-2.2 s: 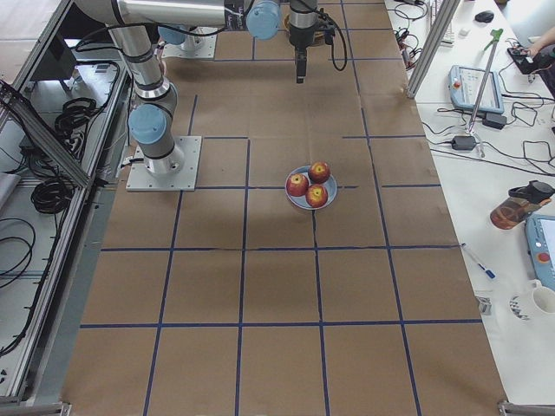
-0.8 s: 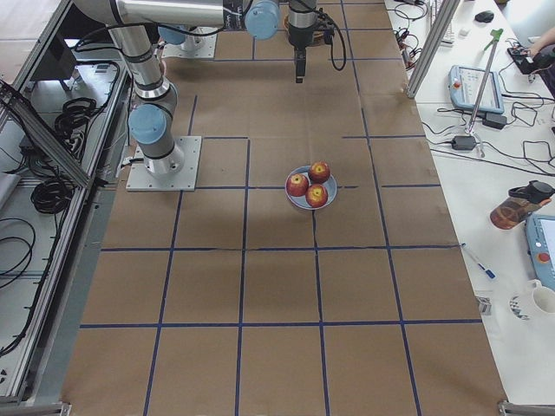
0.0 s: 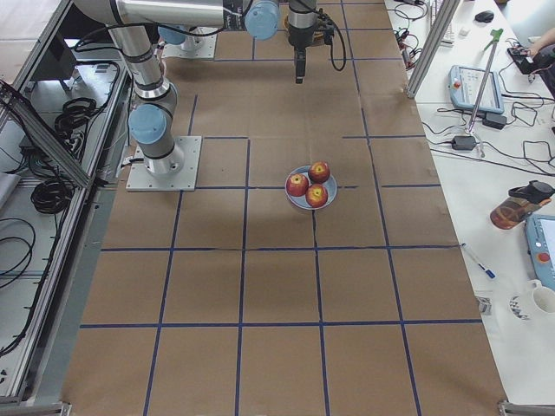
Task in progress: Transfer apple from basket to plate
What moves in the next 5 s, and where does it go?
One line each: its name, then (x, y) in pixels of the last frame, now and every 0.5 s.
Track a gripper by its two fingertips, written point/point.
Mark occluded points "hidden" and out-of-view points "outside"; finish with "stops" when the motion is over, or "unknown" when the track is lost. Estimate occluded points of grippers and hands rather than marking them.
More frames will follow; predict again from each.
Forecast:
robot's left gripper: outside outside outside/(301, 3) (313, 5)/(306, 15) (313, 14)/(306, 23) (312, 21)/(305, 30) (310, 25)/(305, 34) (310, 23)/(307, 28) (309, 28)/(307, 35) (306, 57)/(306, 64) (305, 79)/(305, 86)

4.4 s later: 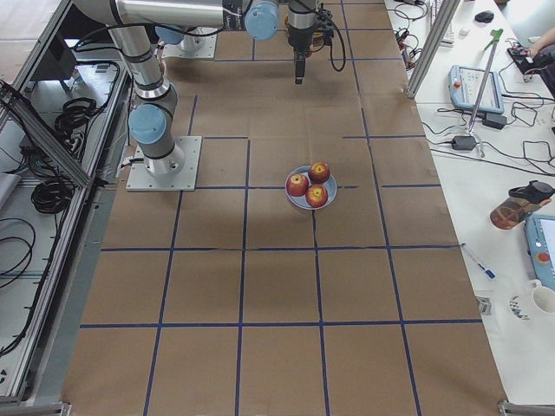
robot's left gripper: (306, 48)/(306, 55) (305, 75)/(305, 82) (308, 84)/(308, 91) (309, 88)/(309, 95) (309, 80)/(309, 93) (309, 46)/(308, 58) outside/(294, 10) outside outside stops
robot's right gripper: (298, 66)/(298, 84) (298, 67)/(298, 84) (298, 66)/(298, 84) (298, 66)/(298, 84) (298, 66)/(298, 84) (299, 66)/(299, 83) (305, 64)/(305, 82) (312, 56)/(312, 72) (315, 53)/(315, 68) (315, 62)/(315, 76) (312, 76)/(312, 90)

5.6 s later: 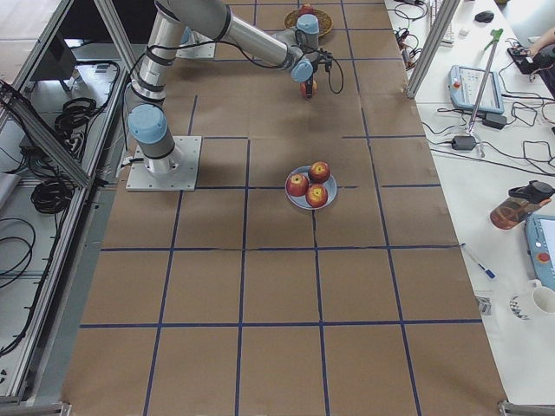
red-yellow apple: (308, 88) (311, 83) (315, 88) (321, 109) (327, 129) (323, 144) (318, 158) (313, 172) stops
robot's right gripper: (310, 85)/(309, 98) (312, 89)/(311, 97) (316, 79)/(315, 87) (326, 91)/(326, 100) (331, 127)/(331, 138) (319, 158)/(320, 169) (314, 170)/(316, 182) (312, 174)/(313, 185) (312, 170)/(313, 188) (316, 154)/(318, 175) (316, 112)/(317, 133)

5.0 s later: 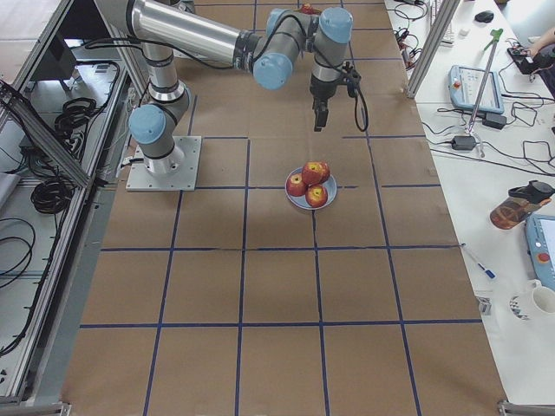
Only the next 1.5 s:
robot's right gripper: (315, 109)/(316, 129) (303, 72)/(302, 90) (299, 63)/(298, 80) (299, 62)/(298, 79)

